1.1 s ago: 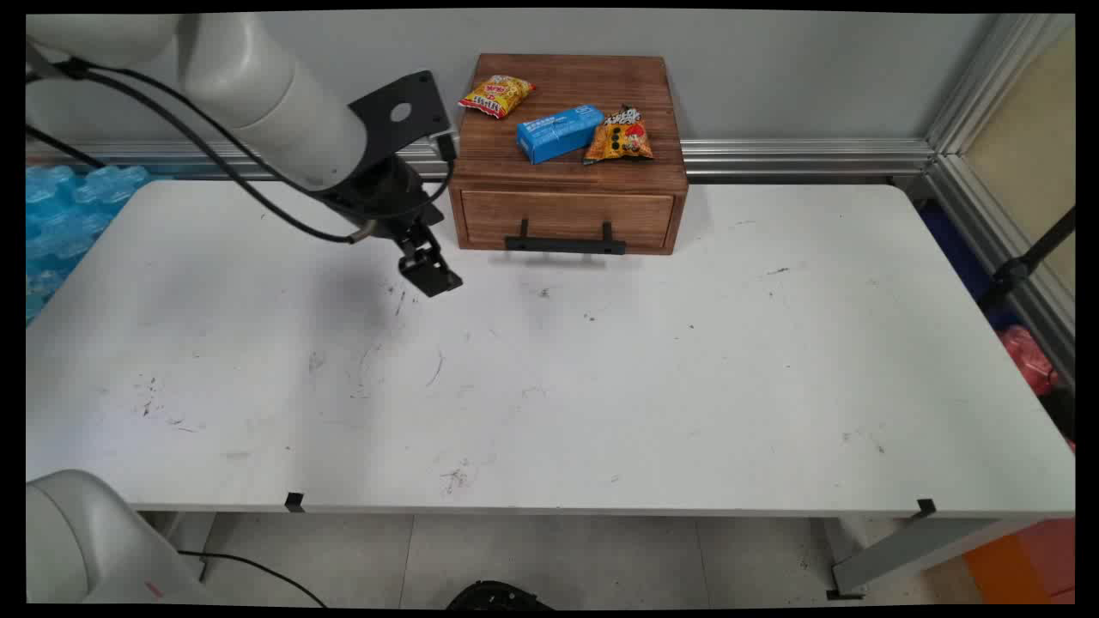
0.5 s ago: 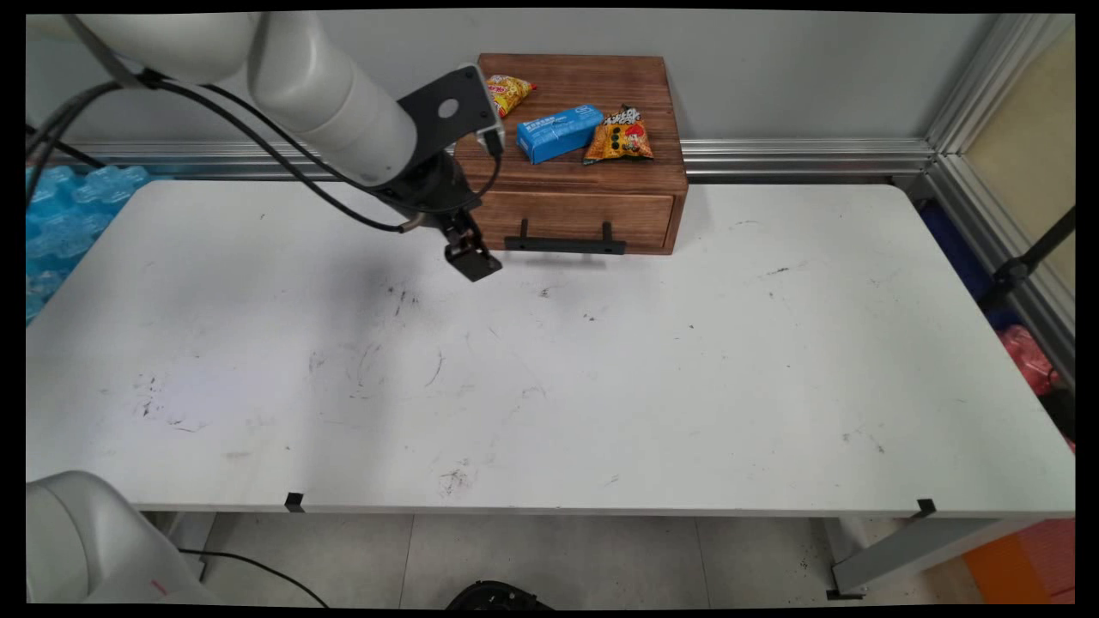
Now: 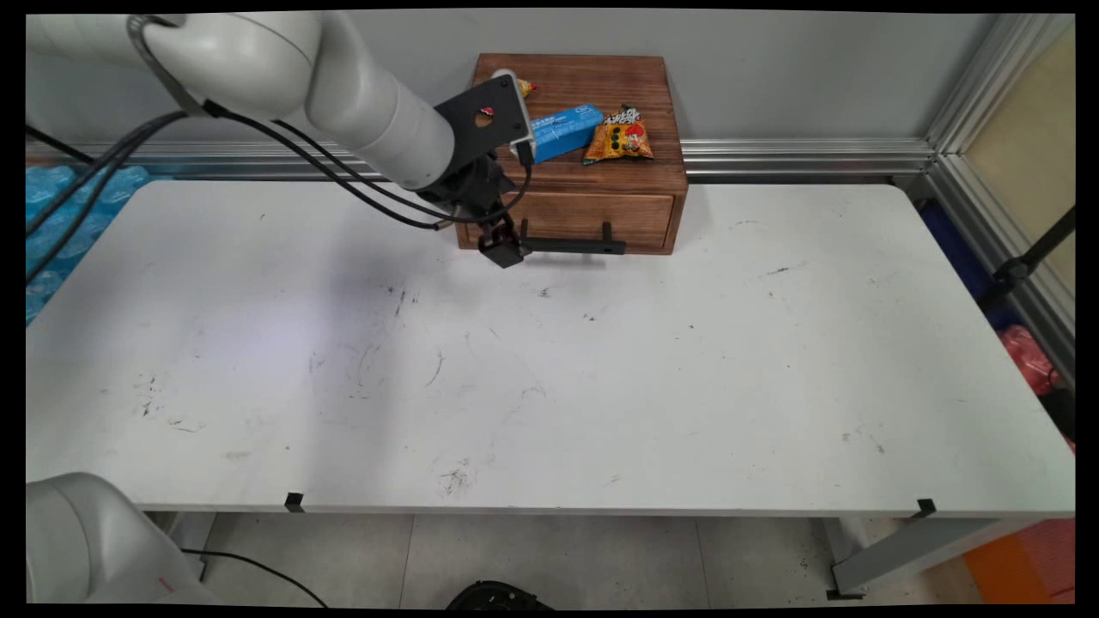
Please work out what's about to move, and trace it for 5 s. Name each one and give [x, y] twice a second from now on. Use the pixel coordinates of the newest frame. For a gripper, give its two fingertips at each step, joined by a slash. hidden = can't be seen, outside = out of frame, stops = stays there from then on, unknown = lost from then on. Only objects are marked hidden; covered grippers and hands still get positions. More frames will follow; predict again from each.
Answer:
wooden drawer with black handle: [565, 161] [565, 161] [565, 161] [565, 161] [565, 161] [565, 161] [565, 166] [565, 172] [565, 180] [565, 188] [565, 196]
black robot gripper: [512, 259]/[500, 197] [517, 263]/[506, 203] [527, 270]/[517, 210] [540, 278]/[530, 218] [553, 286]/[543, 226] [561, 298]/[551, 238] [568, 307]/[556, 245] [581, 317]/[565, 255] [589, 327]/[572, 264] [592, 337]/[575, 274] [592, 349]/[575, 285]

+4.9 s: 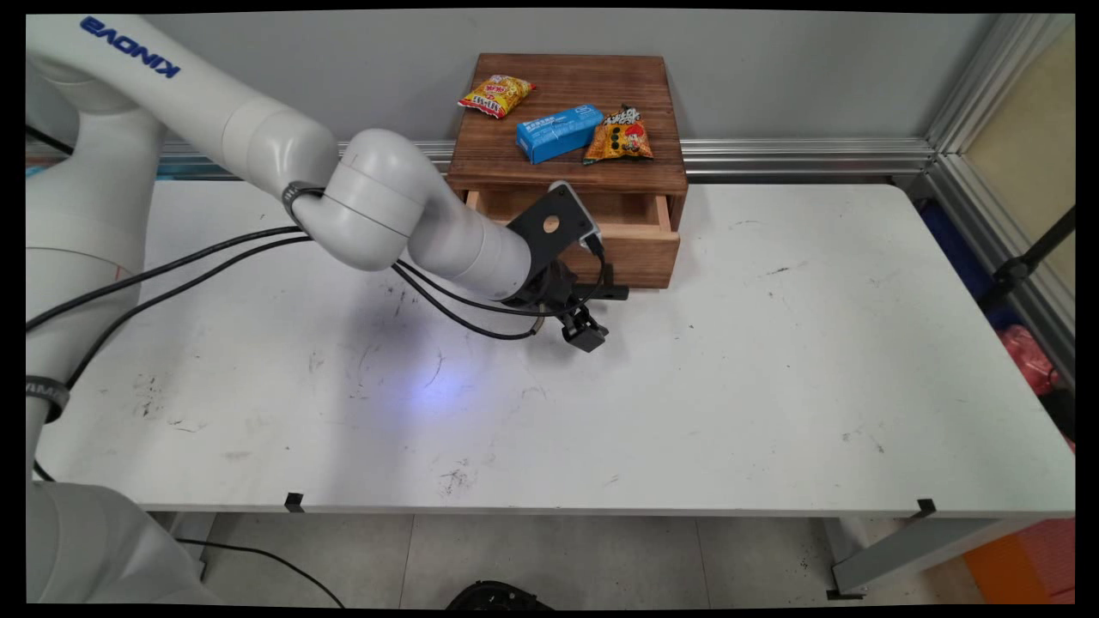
wooden drawer with black handle: [565, 194] [567, 207] [567, 221] [567, 236] [567, 245] [567, 253] [567, 263] [568, 269] [568, 277] [568, 287] [568, 294]
black robot gripper: [592, 347]/[575, 283] [592, 365]/[575, 299] [583, 391]/[566, 321] [572, 417]/[557, 344] [568, 433]/[553, 355] [565, 446]/[549, 367] [558, 460]/[543, 379] [552, 469]/[537, 388] [547, 483]/[533, 400] [546, 499]/[532, 413] [545, 509]/[531, 422]

